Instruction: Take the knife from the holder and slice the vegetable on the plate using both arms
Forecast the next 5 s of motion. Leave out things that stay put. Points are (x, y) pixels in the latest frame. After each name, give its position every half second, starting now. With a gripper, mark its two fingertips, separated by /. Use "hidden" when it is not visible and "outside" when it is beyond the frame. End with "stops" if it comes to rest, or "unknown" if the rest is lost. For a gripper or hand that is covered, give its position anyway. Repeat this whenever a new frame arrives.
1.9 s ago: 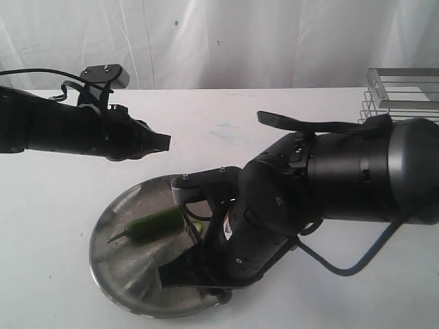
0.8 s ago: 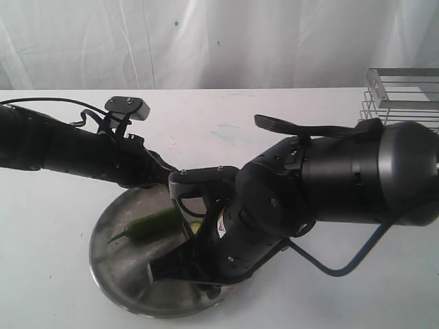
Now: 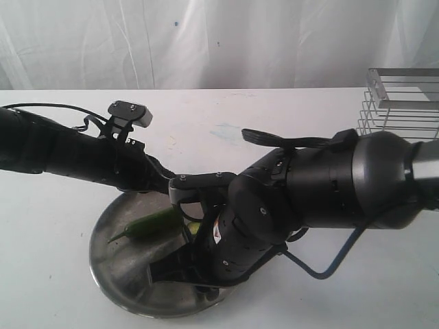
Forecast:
black knife: (191, 242) (191, 242) (193, 246) (195, 251) (198, 255) (198, 255) (198, 255) (198, 255) (198, 255) (205, 265) (211, 265)
round steel plate: (175, 245) (175, 245) (176, 247) (177, 249) (178, 251) (179, 251) (180, 251) (180, 251) (180, 251) (186, 257) (188, 259)
green cucumber: (154, 224) (154, 224) (155, 227) (156, 230) (157, 233) (157, 233) (158, 232) (158, 232) (158, 232) (165, 241) (168, 245)
round cucumber slice: (194, 228) (194, 229) (195, 230) (196, 231) (198, 232) (198, 232) (198, 232) (198, 232) (198, 232) (205, 239) (209, 241)
robot's left gripper: (171, 178)/(173, 178) (172, 192)/(174, 193) (172, 199)/(174, 200) (171, 211)/(172, 212) (171, 207)/(172, 208) (171, 196)/(173, 196) (171, 197)/(173, 198) (185, 202)/(187, 202) (189, 206)/(190, 206) (193, 207)/(194, 208) (177, 148)/(178, 148)
robot's right gripper: (195, 288)/(209, 284) (195, 289)/(209, 285) (201, 293)/(215, 288) (208, 308)/(222, 302) (208, 306)/(221, 301) (208, 307)/(221, 301) (208, 307)/(221, 301) (207, 306)/(221, 300) (209, 308)/(223, 302) (219, 320)/(233, 313) (225, 319)/(240, 313)

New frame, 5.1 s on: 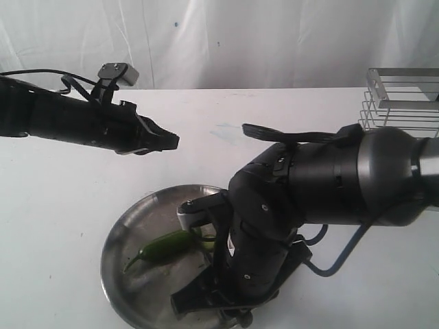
black knife: (212, 265) (213, 269) (213, 270) (213, 270) (212, 270) (212, 271) (218, 278) (222, 288) (226, 287) (222, 271) (224, 251)
green cucumber: (168, 245) (169, 247) (169, 247) (169, 248) (168, 248) (167, 250) (166, 254) (165, 254) (161, 248) (159, 241) (158, 241)
robot's left gripper: (175, 142)/(177, 142) (172, 174)/(173, 174) (184, 181)/(186, 181) (192, 202)/(193, 202) (188, 210)/(190, 210) (184, 214)/(185, 214) (186, 221)/(187, 221) (188, 223)/(190, 224) (199, 189)/(200, 189) (182, 171)/(184, 171) (181, 163)/(183, 163)
robot's right gripper: (227, 317)/(241, 310) (230, 323)/(245, 316) (232, 326)/(246, 319) (232, 326)/(246, 319) (231, 325)/(246, 318) (230, 326)/(245, 318) outside outside outside outside (245, 311)/(260, 302)

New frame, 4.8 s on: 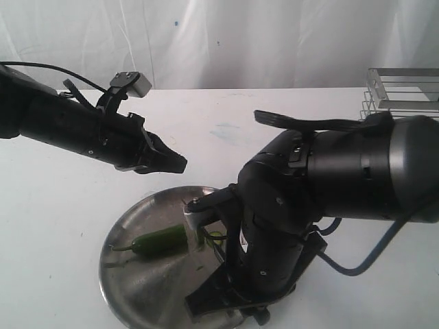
black knife: (222, 259) (227, 238) (233, 217) (223, 220) (218, 228) (209, 239) (204, 243) stops
robot's left gripper: (181, 164)/(183, 164) (181, 163)/(183, 163) (178, 160)/(180, 160) (175, 159)/(177, 159) (175, 159)/(176, 159) (172, 156)/(174, 157) (114, 142)/(117, 142) outside outside stops
robot's right gripper: (244, 315)/(258, 306) (245, 310)/(259, 302) (255, 272)/(268, 264) (243, 265)/(255, 260) (234, 279)/(246, 273) (230, 263)/(244, 256) (280, 187)/(282, 186) (309, 109)/(309, 109) (399, 59)/(399, 59) outside outside

